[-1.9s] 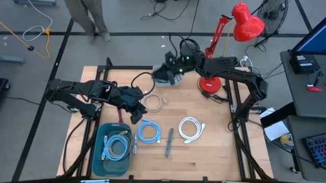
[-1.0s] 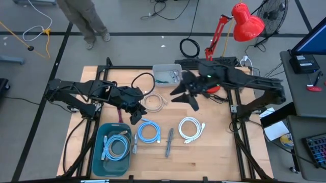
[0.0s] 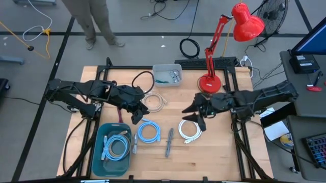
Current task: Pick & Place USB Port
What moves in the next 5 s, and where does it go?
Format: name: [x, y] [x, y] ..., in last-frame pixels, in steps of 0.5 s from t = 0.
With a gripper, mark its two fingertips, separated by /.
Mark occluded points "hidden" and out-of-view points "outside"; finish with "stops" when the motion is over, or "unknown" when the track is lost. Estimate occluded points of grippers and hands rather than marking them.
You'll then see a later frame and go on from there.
robot's left gripper: [148, 109]/[149, 112] [148, 108]/[150, 111] [148, 106]/[150, 110] [148, 104]/[150, 108] [148, 101]/[151, 103] [153, 107]/[156, 110] [158, 115]/[161, 117] [158, 116]/[161, 118] [158, 117]/[161, 120] stops
robot's right gripper: [182, 118]/[182, 113] [187, 121]/[187, 117] [193, 133]/[191, 129] [198, 139]/[196, 134] [203, 141]/[201, 135] [204, 141]/[202, 136] [201, 137]/[199, 132] [198, 136]/[196, 131] [199, 140]/[195, 133] [197, 141]/[194, 134] [197, 139]/[195, 136]

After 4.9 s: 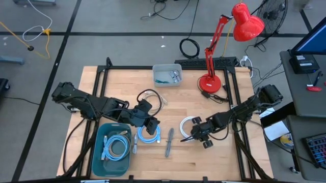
white coiled USB cable: [192, 128] [192, 127] [183, 126] [177, 124] [182, 131] [186, 136] [186, 134] [185, 133] [186, 131] stops
robot's left gripper: [157, 119]/[160, 122] [157, 118]/[160, 121] [156, 116]/[159, 118] [130, 111]/[134, 112] [141, 129]/[145, 130] [164, 119]/[166, 117] [169, 116]/[170, 114] [170, 118]/[171, 116] [180, 124]/[182, 123] [180, 117]/[182, 116] [178, 118]/[180, 117]
robot's right gripper: [197, 139]/[195, 135] [195, 138]/[194, 135] [184, 138]/[183, 135] [179, 138]/[178, 135] [188, 142]/[187, 139] [197, 148]/[195, 146] [193, 144]/[191, 141] [191, 142]/[189, 140] stops

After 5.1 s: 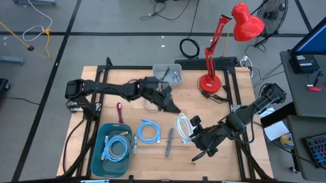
white coiled USB cable: [185, 128] [180, 131] [174, 134] [159, 134] [143, 135] [136, 140] [141, 150] [147, 161] [148, 162] [149, 161] [148, 157]
robot's left gripper: [179, 113]/[180, 112] [168, 95]/[168, 97] [158, 105]/[159, 110] [144, 106]/[146, 111] [117, 90]/[116, 93] [125, 100]/[127, 104] [123, 114]/[121, 120] [133, 131]/[127, 136] [141, 137]/[136, 140] [143, 143]/[131, 147] [148, 145]/[133, 150]
robot's right gripper: [191, 141]/[189, 138] [186, 144]/[185, 141] [181, 150]/[180, 148] [183, 153]/[182, 150] [151, 148]/[150, 146] [136, 142]/[135, 141] [147, 156]/[146, 155] [158, 166]/[156, 165] [165, 169]/[162, 168] [166, 171]/[163, 170] [163, 167]/[160, 165]

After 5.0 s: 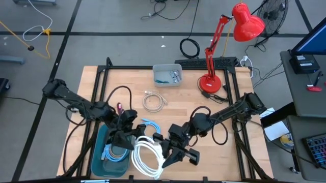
white coiled USB cable: [148, 157] [148, 158] [147, 159] [148, 158] [140, 155] [121, 148] [113, 149] stops
robot's left gripper: [148, 145]/[133, 150] [147, 149]/[133, 153] [140, 152]/[137, 153] [139, 153]/[136, 154] [137, 154]/[135, 154] [118, 144]/[119, 145] [107, 145]/[108, 145] [112, 150]/[113, 150] [110, 148]/[112, 148] [107, 141]/[111, 142] [106, 123]/[110, 125]
robot's right gripper: [163, 167]/[160, 165] [163, 167]/[160, 166] [162, 166]/[160, 165] [165, 163]/[157, 158] [176, 163]/[166, 152] [179, 157]/[172, 145] [173, 149]/[169, 137] [172, 146]/[168, 135] [171, 144]/[167, 133] stops

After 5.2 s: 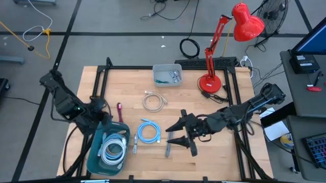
robot's left gripper: [109, 114]/[113, 117] [131, 112]/[134, 116] [140, 131]/[141, 137] [134, 124]/[137, 129] [140, 125]/[142, 130] [143, 127]/[145, 131] [141, 131]/[143, 135] stops
robot's right gripper: [167, 141]/[166, 131] [166, 135]/[166, 127] [166, 130]/[168, 123] [173, 132]/[174, 125] [173, 145]/[173, 138] [171, 151]/[168, 145] [169, 139]/[166, 133] [171, 145]/[167, 138] [170, 146]/[166, 139] [171, 148]/[168, 141] [171, 146]/[169, 143]

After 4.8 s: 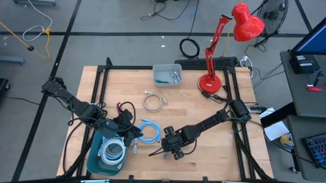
grey pen: [168, 144] hidden [164, 137] [166, 114] [168, 91] [169, 74] [169, 72] [168, 74] [167, 74] [166, 73] [167, 78]
robot's left gripper: [142, 131]/[143, 135] [142, 131]/[143, 135] [142, 131]/[143, 135] [142, 132]/[144, 136] [143, 134]/[144, 138] [147, 126]/[149, 129] [150, 115]/[152, 118] [150, 115]/[152, 117] [149, 118]/[151, 120] stops
robot's right gripper: [170, 147]/[168, 141] [170, 145]/[170, 144] [168, 133]/[168, 132] [167, 93]/[167, 93] [165, 78]/[166, 78] [167, 65]/[167, 65] [167, 69]/[167, 69] [167, 77]/[167, 76] [168, 78]/[168, 78] [162, 71]/[162, 70] [164, 79]/[164, 78]

